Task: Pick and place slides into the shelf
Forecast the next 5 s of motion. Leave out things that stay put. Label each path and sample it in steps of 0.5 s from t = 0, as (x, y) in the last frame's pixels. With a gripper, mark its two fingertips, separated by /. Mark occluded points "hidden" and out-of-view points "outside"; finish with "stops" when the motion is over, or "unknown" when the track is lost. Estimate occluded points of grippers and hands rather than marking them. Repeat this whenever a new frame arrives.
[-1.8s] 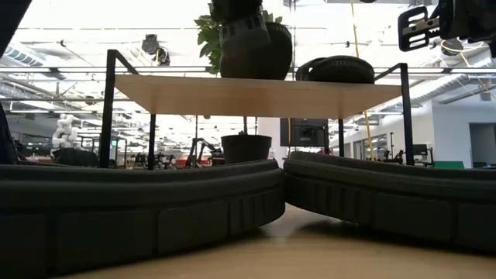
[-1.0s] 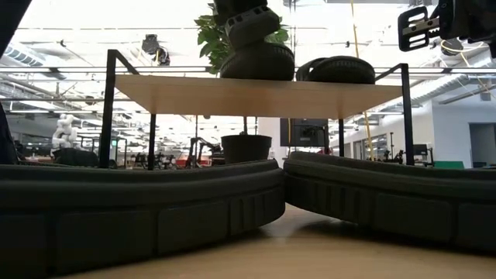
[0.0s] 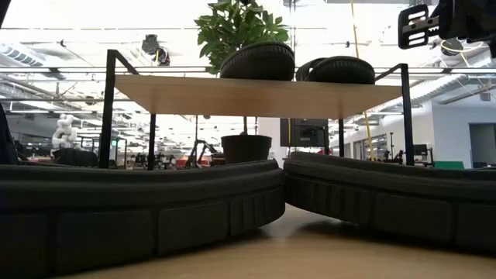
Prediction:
robot's left gripper: outside/(244, 1) outside outside (141, 30)/(141, 30) (121, 49)/(121, 49) (113, 81)/(113, 81) (126, 90)/(126, 90) (136, 94)/(136, 94) (146, 95)/(146, 95) (149, 97)/(149, 97) (153, 97)/(153, 97)
robot's right gripper: outside outside (415, 4)/(415, 4) (391, 57)/(391, 57) (385, 75)/(385, 75) (386, 75)/(386, 75) (388, 84)/(388, 84) (387, 90)/(387, 90) (383, 97)/(383, 97) (386, 90)/(386, 90) (390, 83)/(390, 83)

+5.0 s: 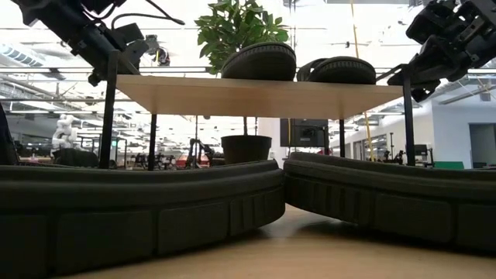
robot's left gripper: (153, 97)/(153, 97) (154, 98)/(154, 98) (154, 98)/(154, 98) (146, 103)/(146, 103) (141, 78)/(141, 78) (147, 44)/(147, 44) (140, 17)/(140, 17) (137, 12)/(137, 12) (140, 3)/(140, 3) (139, 11)/(138, 10) (139, 9)/(139, 9)
robot's right gripper: (390, 83)/(390, 83) (397, 80)/(397, 80) (398, 79)/(398, 79) (393, 88)/(393, 88) (391, 77)/(391, 77) (392, 56)/(392, 56) (430, 6)/(430, 6) outside outside outside outside

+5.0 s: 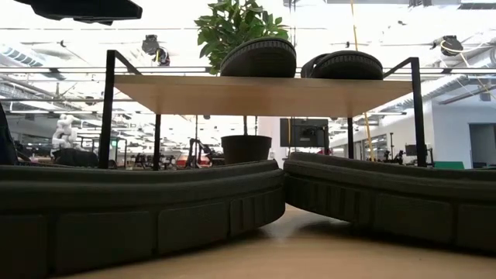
black slide sandal: (399, 200) (399, 200) (399, 200) (399, 200) (399, 200) (397, 202) (395, 201) (394, 177) (394, 126) (390, 112) (389, 134)
black slide sandal: (128, 213) (128, 213) (128, 213) (128, 213) (128, 213) (124, 213) (114, 211) (98, 205) (95, 210) stops
robot's left gripper: (139, 9)/(139, 9) (149, 17)/(149, 16) (159, 15)/(159, 14) stops
robot's right gripper: outside outside outside outside outside outside outside outside outside (460, 69)/(460, 69) (403, 105)/(403, 104)

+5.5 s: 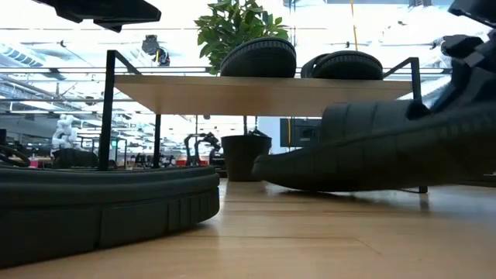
black slide sandal: (391, 149) (394, 160) (396, 171) (397, 175) (397, 175) (397, 175) (397, 175) (397, 175) (397, 175) (393, 171) (391, 172)
robot's left gripper: (160, 13)/(159, 12) (161, 8)/(160, 6) outside outside outside (350, 15)/(361, 10) (319, 81)/(368, 53) (319, 110)/(389, 84) (356, 121)/(433, 97) (387, 113)/(406, 107) (391, 108)/(392, 108)
robot's right gripper: (415, 132)/(414, 131) (458, 156)/(455, 154) outside/(467, 153) outside/(466, 31) outside outside outside outside outside outside outside

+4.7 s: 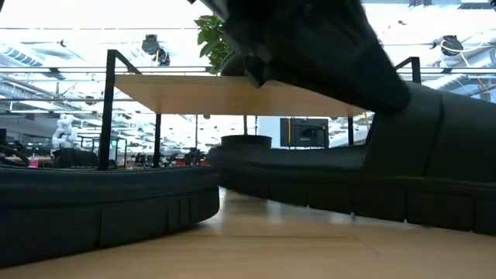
black slide sandal: (390, 167) (391, 175) (393, 175) (394, 175) (390, 176) (389, 176) (388, 176) (398, 165) (412, 152) (425, 139) (420, 147)
robot's left gripper: (401, 103)/(405, 102) (390, 110)/(395, 108) (404, 56)/(435, 44) outside outside outside (331, 86)/(352, 79) (351, 95)/(366, 86) (311, 85)/(316, 83) outside (207, 1)/outside
robot's right gripper: outside outside outside outside outside/(454, 87) outside/(459, 102) (474, 155)/(422, 114) (430, 152)/(398, 126) (404, 78)/(404, 78) (454, 83)/(453, 82) (439, 121)/(439, 121)

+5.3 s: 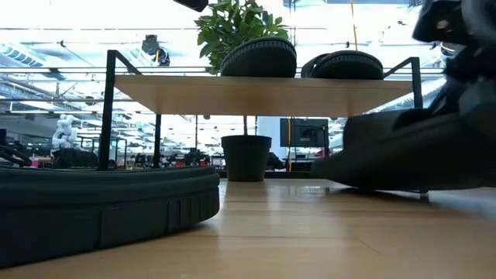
black slide sandal: (415, 155) (399, 172) stops
robot's right gripper: (415, 128)/(416, 128) (407, 156)/(406, 150) (429, 125)/(422, 113) outside outside (491, 196)/(491, 196) (477, 197)/(477, 197) (476, 198)/(476, 198) outside outside (491, 164)/(491, 164)

